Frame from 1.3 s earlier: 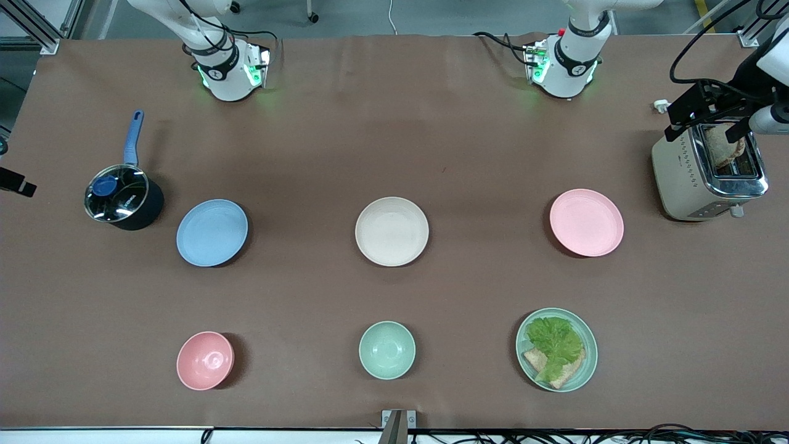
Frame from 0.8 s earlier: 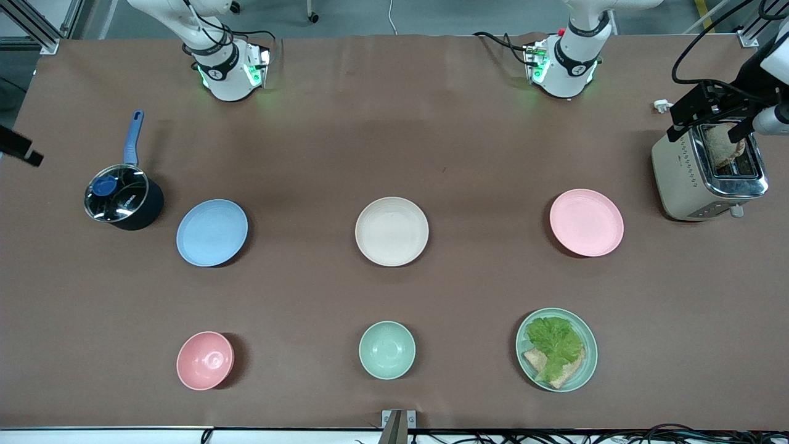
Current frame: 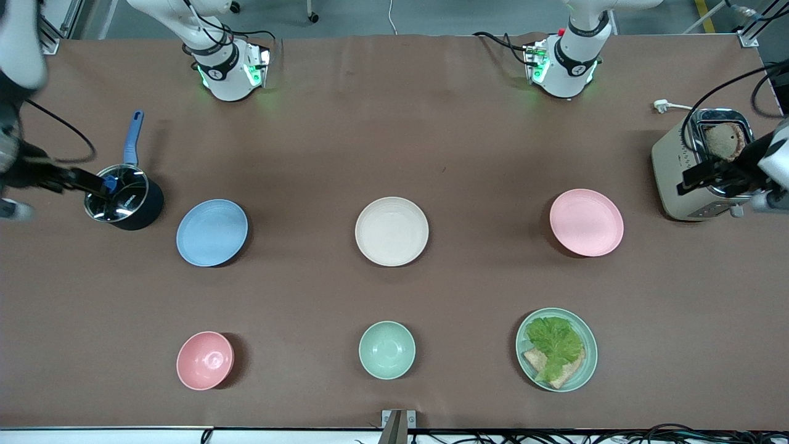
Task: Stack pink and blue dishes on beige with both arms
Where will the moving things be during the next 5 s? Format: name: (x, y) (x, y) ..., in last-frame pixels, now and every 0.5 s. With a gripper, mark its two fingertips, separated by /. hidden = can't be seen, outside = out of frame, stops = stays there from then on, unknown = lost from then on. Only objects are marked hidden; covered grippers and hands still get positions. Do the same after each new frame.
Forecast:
blue plate: (212, 233) (212, 233) (212, 233) (214, 233) (209, 234) (186, 239) (192, 244) (221, 245) (250, 245) (262, 245) (288, 242)
pink plate: (587, 222) (587, 222) (587, 222) (587, 222) (586, 222) (582, 223) (581, 222) (546, 224) (475, 230) (418, 237) (394, 233)
robot's left gripper: (680, 191)/(723, 194) (639, 221)/(672, 227) (618, 227)/(646, 234) (608, 230)/(631, 236) (604, 230)/(621, 233) (607, 231)/(612, 232) (612, 230)/(614, 231) (595, 228)/(597, 229) (509, 233)/(511, 233) (449, 233)/(451, 233) (424, 228)/(426, 228)
robot's right gripper: (65, 190)/(107, 194) (143, 226)/(176, 225) (166, 233)/(193, 228) (179, 236)/(194, 232) (181, 233)/(183, 233) (147, 238)/(148, 238) (150, 240)/(152, 240) (190, 237)/(192, 237) (215, 235)/(217, 236) (225, 235)/(227, 235) (253, 232)/(254, 232)

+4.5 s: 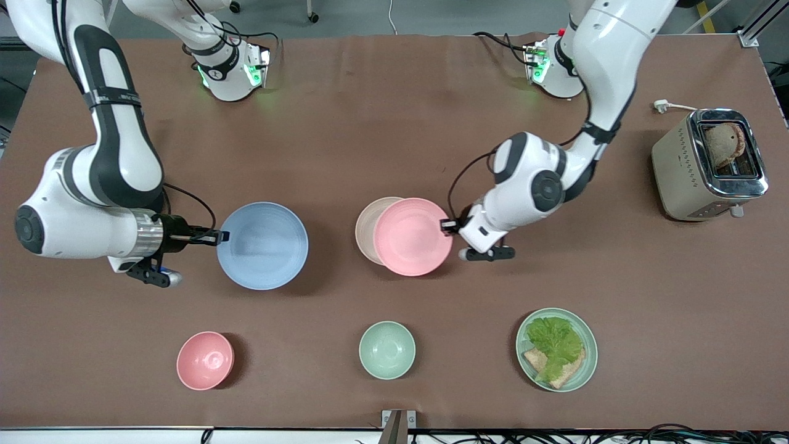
blue plate: (263, 245) (291, 242) (317, 234) (343, 226) (372, 221) (390, 226) stops
pink plate: (413, 237) (392, 233) (392, 232) (392, 231) (392, 231) (392, 231) hidden hidden hidden hidden hidden
robot's left gripper: (445, 233)/(447, 232) (424, 228)/(426, 228) (418, 226)/(427, 225) (426, 222)/(457, 220) (518, 220)/(557, 222) (603, 183)/(651, 185) (661, 147)/(716, 146) (673, 131)/(731, 131) (684, 127)/(739, 126) (682, 124)/(738, 127) (677, 123)/(733, 126)
robot's right gripper: (227, 235)/(228, 236) (255, 232)/(256, 232) (286, 222)/(287, 222) (300, 216)/(302, 216) (338, 210)/(341, 210) (353, 212)/(357, 212) (305, 229)/(326, 233) (162, 213)/(200, 223) (45, 151)/(88, 162) (0, 132)/(47, 144) outside/(47, 153)

